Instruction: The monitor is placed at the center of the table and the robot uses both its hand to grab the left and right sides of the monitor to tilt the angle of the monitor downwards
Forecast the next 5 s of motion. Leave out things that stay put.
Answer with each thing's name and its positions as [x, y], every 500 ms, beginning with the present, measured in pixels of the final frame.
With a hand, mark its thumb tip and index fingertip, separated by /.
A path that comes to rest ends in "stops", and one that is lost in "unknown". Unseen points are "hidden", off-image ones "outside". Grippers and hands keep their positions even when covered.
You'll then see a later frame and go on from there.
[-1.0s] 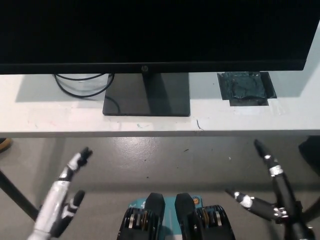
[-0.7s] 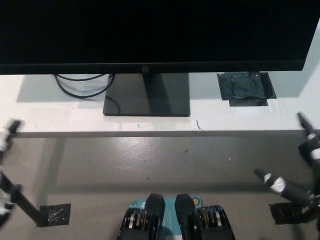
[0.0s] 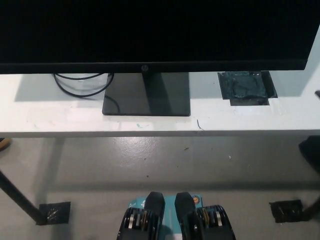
black HP monitor: [154, 41] [154, 41] [154, 41] [154, 41] [154, 41] [154, 41] [153, 39] [153, 36] stops
right robot hand: [315, 92]/[319, 53] [313, 53]/[319, 20] [303, 36]/[319, 5] [292, 34]/[316, 5] [281, 44]/[310, 17] [272, 50]/[303, 24] [275, 47]/[303, 23] [276, 43]/[302, 16] [273, 43]/[300, 14] [273, 43]/[300, 13] [274, 86]/[301, 48]

